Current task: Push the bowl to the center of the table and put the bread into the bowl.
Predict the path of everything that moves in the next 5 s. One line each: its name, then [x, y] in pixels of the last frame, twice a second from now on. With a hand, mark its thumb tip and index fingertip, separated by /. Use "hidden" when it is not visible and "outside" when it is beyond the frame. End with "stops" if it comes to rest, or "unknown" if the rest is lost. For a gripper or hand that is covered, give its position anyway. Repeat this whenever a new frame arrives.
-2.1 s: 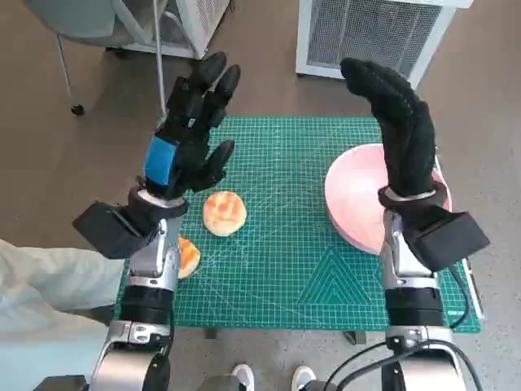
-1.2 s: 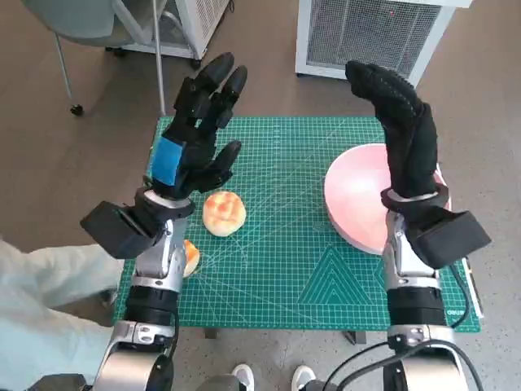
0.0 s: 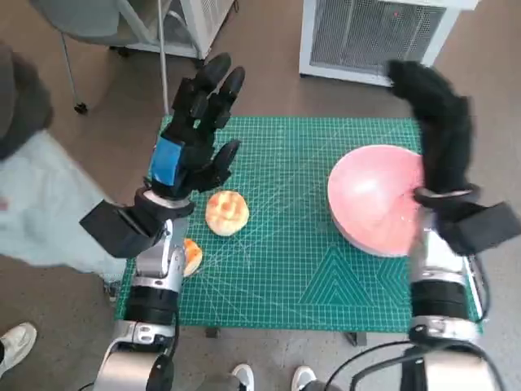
pink bowl: [387, 200] [387, 200] [387, 200] [387, 200] [387, 200] [387, 200] [377, 195] [367, 191] [357, 187] [336, 188] [315, 188]
left robot hand: [237, 142]/[241, 69] [231, 142]/[234, 71] [228, 142]/[230, 73] [225, 141]/[228, 72] [216, 142]/[221, 74] [202, 141]/[208, 75] [196, 140]/[201, 74] [191, 140]/[193, 73] [186, 139]/[186, 72] [185, 142]/[185, 72] [184, 144]/[184, 73]
right robot hand: [465, 99]/[390, 64] [512, 93]/[460, 67] [517, 101]/[486, 84] [503, 105]/[470, 95] [496, 119]/[465, 114] [498, 141]/[467, 139] [479, 148]/[449, 147] [460, 156]/[431, 155] [441, 163]/[413, 163] [421, 157]/[392, 158] [401, 152]/[370, 152]
human hand on the left: outside outside outside outside [34, 157]/[25, 167] [79, 64]/[72, 72] [82, 51]/[75, 59] [84, 37]/[79, 47] [87, 24]/[82, 34] [91, 29]/[85, 40] [95, 34]/[87, 46]
human hand on the right: [2, 199]/[7, 204] [43, 151]/[32, 166] [71, 116]/[59, 133] [94, 96]/[84, 115] [109, 55]/[124, 77] [185, 43]/[195, 65] [197, 37]/[207, 57] [209, 31]/[218, 49] [221, 24]/[229, 41] [228, 32]/[234, 49] [235, 40]/[239, 57]

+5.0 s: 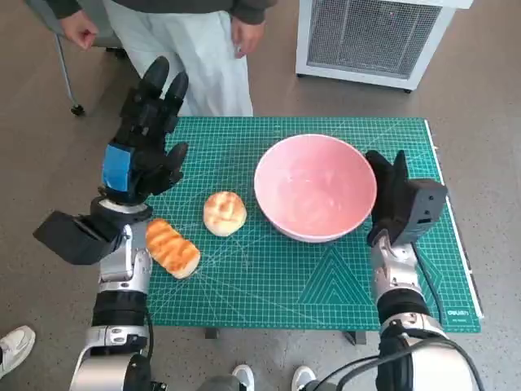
oblong striped bread: [169, 248] [169, 248] [169, 248] [169, 248] [169, 248] [169, 248] [169, 248] [169, 248] [169, 248] [172, 243] [176, 238]
left robot hand: [184, 144]/[184, 73] [183, 143]/[182, 73] [187, 143]/[186, 77] [204, 144]/[204, 72] [206, 142]/[208, 65] [180, 156]/[186, 69] [145, 188]/[160, 105] [140, 216]/[167, 151] [153, 239]/[193, 195] [158, 242]/[199, 204] [164, 244]/[204, 211]
right robot hand: [401, 152]/[370, 152] [392, 147]/[361, 148] [401, 107]/[369, 103] [415, 90]/[345, 58] [418, 96]/[330, 54] [418, 100]/[329, 56] [422, 100]/[333, 54] [425, 99]/[338, 53] [428, 99]/[341, 52] [433, 99]/[345, 53] [437, 101]/[348, 53]
human hand on the left: [95, 34]/[87, 46] [110, 37]/[103, 50] [120, 34]/[112, 46] [123, 33]/[119, 43] [124, 32]/[120, 43] [113, 25]/[112, 36] [109, 10]/[106, 18] [103, 2]/[98, 8] [92, 2]/[86, 7] [79, 8]/[76, 16] [72, 15]/[71, 25]
human hand on the right: [235, 40]/[239, 57] [251, 37]/[255, 54] [257, 39]/[261, 55] [260, 45]/[263, 61] [260, 44]/[264, 60] [247, 38]/[251, 55] [227, 33]/[230, 47] [211, 31]/[213, 44] [195, 29]/[199, 44] [196, 37]/[199, 52] [200, 43]/[203, 58]

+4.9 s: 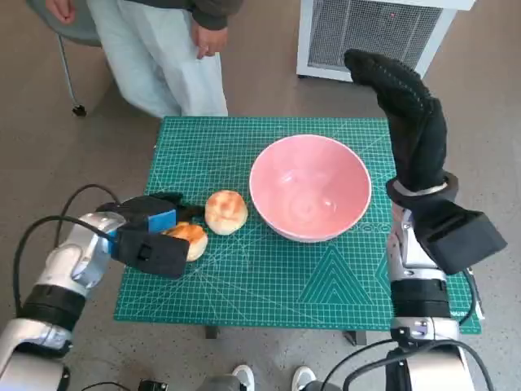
oblong striped bread: [175, 239] [179, 231] [169, 235] [184, 173] [275, 163] [334, 171] [330, 188] [311, 204] [303, 203] [311, 198] [307, 200]
left robot hand: [163, 244]/[204, 211] [167, 244]/[205, 212] [155, 248]/[194, 216] [169, 200]/[204, 145] [257, 184]/[300, 137] [313, 186]/[360, 149] [313, 196]/[362, 159] [300, 202]/[352, 154] [255, 199]/[300, 124] [208, 198]/[242, 117] [209, 208]/[236, 135]
right robot hand: [436, 100]/[348, 53] [440, 103]/[350, 55] [446, 102]/[357, 52] [451, 100]/[361, 51] [460, 102]/[369, 51] [467, 105]/[373, 52] [471, 108]/[376, 54] [473, 109]/[378, 54] [471, 109]/[376, 54] [468, 110]/[373, 54] [465, 109]/[371, 55]
human hand on the left: [69, 14]/[68, 23] [84, 22]/[84, 32] [68, 23]/[68, 33] [87, 20]/[87, 30] [80, 18]/[80, 27] [71, 19]/[71, 28] [73, 19]/[74, 28] [76, 19]/[77, 28] [78, 19]/[79, 28] [89, 18]/[89, 26] [86, 19]/[86, 28]
human hand on the right: [196, 43]/[199, 58] [213, 45]/[217, 60] [211, 35]/[215, 50] [217, 38]/[221, 53] [211, 37]/[215, 51] [205, 34]/[210, 49] [207, 34]/[211, 49] [211, 34]/[215, 49] [212, 35]/[216, 50] [221, 37]/[224, 51] [219, 37]/[222, 51]

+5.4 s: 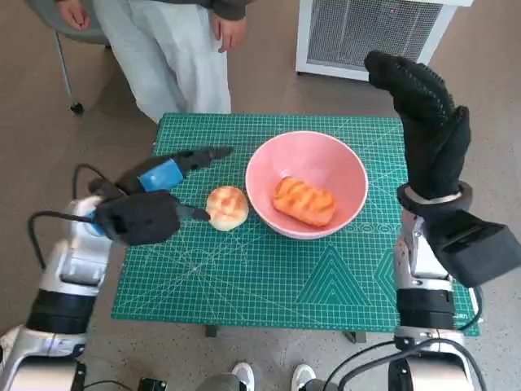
round bread bun: [227, 209] [228, 210] [229, 211] [229, 215] [219, 187] [239, 128] [319, 158] [337, 175] [328, 184] [311, 175] [306, 172]
left robot hand: [209, 217]/[232, 150] [211, 219]/[235, 166] [213, 221]/[239, 182] [215, 227]/[241, 193] [207, 206]/[230, 164] [225, 156]/[242, 103] [300, 173]/[336, 137] [321, 187]/[355, 159] [311, 198]/[347, 160] [315, 191]/[339, 134] [299, 155]/[310, 85]
right robot hand: [463, 108]/[369, 55] [468, 107]/[371, 53] [473, 106]/[374, 51] [475, 106]/[375, 51] [475, 106]/[375, 52] [472, 108]/[376, 54] [473, 108]/[376, 55] [471, 106]/[375, 54] [476, 108]/[378, 54] [476, 108]/[377, 54] [471, 108]/[374, 56]
human hand on the left: [84, 20]/[84, 29] [84, 21]/[84, 30] [83, 21]/[83, 30] [82, 22]/[82, 31] [86, 21]/[86, 30] [95, 21]/[95, 30] [85, 27]/[85, 36] [82, 23]/[82, 31] [77, 25]/[77, 34] [63, 20]/[63, 30] [42, 23]/[39, 34]
human hand on the right: [217, 37]/[221, 51] [217, 38]/[221, 52] [217, 38]/[221, 52] [216, 39]/[220, 53] [220, 39]/[223, 53] [227, 40]/[230, 54] [219, 42]/[222, 56] [215, 38]/[219, 52] [211, 45]/[215, 60] [187, 59]/[189, 73] [108, 83]/[109, 95]

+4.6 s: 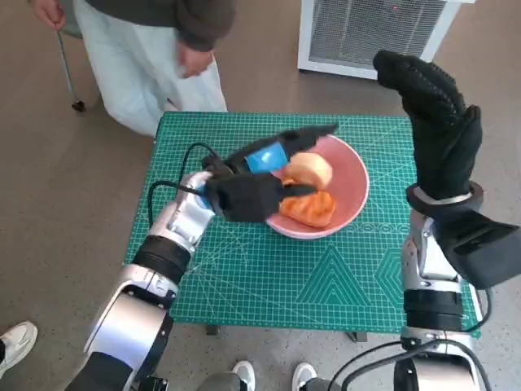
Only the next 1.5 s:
left robot hand: [316, 189]/[337, 127] [295, 147]/[303, 74] [235, 125]/[231, 22] [208, 123]/[205, 10]
right robot hand: [475, 108]/[377, 55] [470, 108]/[373, 56] [462, 112]/[364, 57] [460, 117]/[360, 57]
human hand on the left: [59, 19]/[59, 29] [37, 24]/[34, 35] outside outside
human hand on the right: [181, 63]/[182, 77] [90, 88]/[91, 100] outside outside

